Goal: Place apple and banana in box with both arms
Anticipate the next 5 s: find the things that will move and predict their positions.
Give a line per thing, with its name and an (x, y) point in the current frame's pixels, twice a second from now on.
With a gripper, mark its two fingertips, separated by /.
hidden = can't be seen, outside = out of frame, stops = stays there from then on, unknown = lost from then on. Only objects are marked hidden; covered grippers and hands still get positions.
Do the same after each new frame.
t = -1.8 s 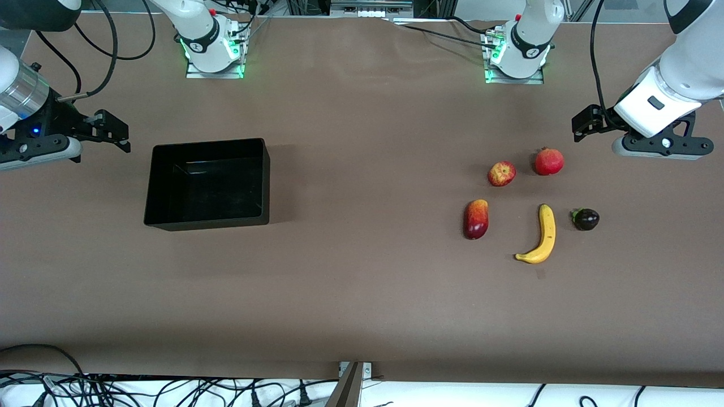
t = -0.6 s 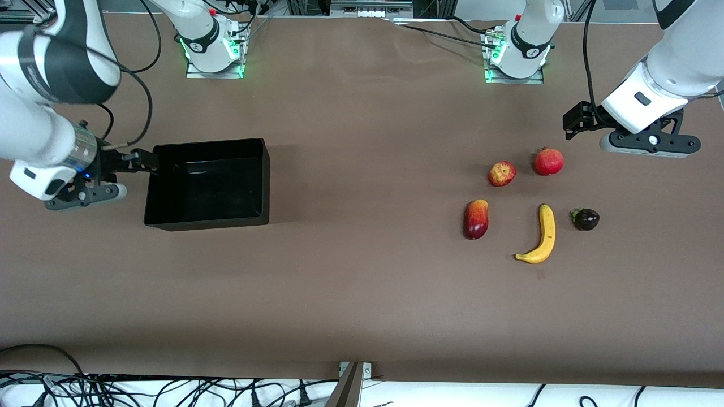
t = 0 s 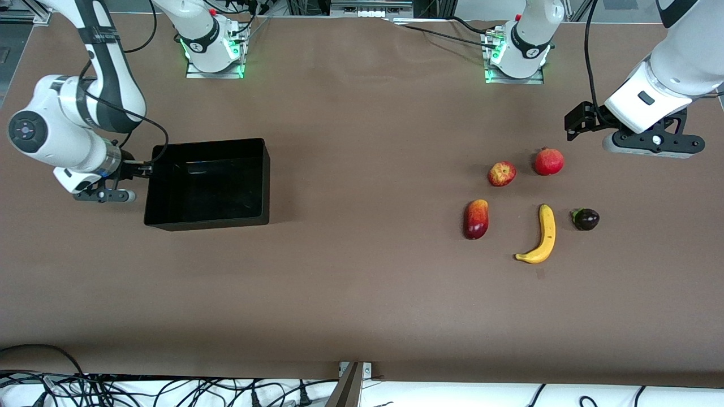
black box: (207, 184) (207, 184) (210, 191) (239, 193) (327, 188) (404, 190) (411, 198) stops
robot's left gripper: (570, 137)/(616, 141) (570, 137)/(616, 141) (571, 138)/(617, 142) (574, 139)/(621, 143) (574, 140)/(621, 143) (574, 140)/(621, 143) (571, 139)/(617, 143) (532, 153)/(569, 158) (500, 179)/(531, 179) (490, 176)/(517, 175) (496, 179)/(518, 178)
robot's right gripper: (132, 176)/(163, 177) (143, 177)/(168, 179) (155, 181)/(158, 181) (174, 191)/(175, 191) (266, 185)/(268, 185) (346, 182)/(348, 182) (356, 187)/(358, 187) (337, 198)/(359, 200) (238, 191)/(275, 194) (154, 149)/(194, 147) (127, 133)/(169, 128)

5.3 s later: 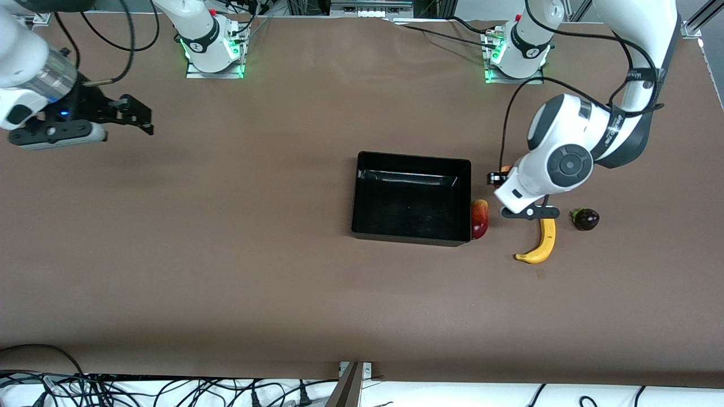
red-yellow apple: (509, 175) hidden hidden hidden (439, 183) (439, 183) (439, 183) (439, 183) (439, 183) (439, 183) hidden
yellow banana: (542, 236) (542, 236) (542, 236) (542, 236) (542, 236) (542, 236) (542, 235) (543, 231) (472, 205) (407, 181) (404, 189)
robot's left gripper: (495, 181)/(520, 181) (437, 175)/(461, 173) (424, 184)/(446, 181) (422, 188)/(452, 184) (485, 204)/(521, 202) (535, 239)/(566, 250) (536, 245)/(550, 252) (539, 242)/(551, 248) (473, 218)/(486, 223) (406, 194)/(418, 196) (397, 199)/(411, 201)
robot's right gripper: (107, 137)/(149, 132) (97, 139)/(140, 133) (82, 140)/(127, 136) (80, 144)/(125, 140) (81, 145)/(126, 140) (87, 147)/(132, 142) stops

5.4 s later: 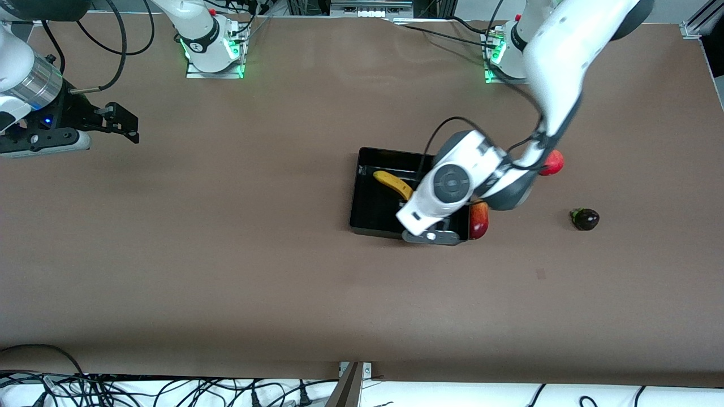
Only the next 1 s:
robot's left gripper: (407, 211)/(437, 213) (487, 200)/(527, 200) (561, 173)/(607, 180)

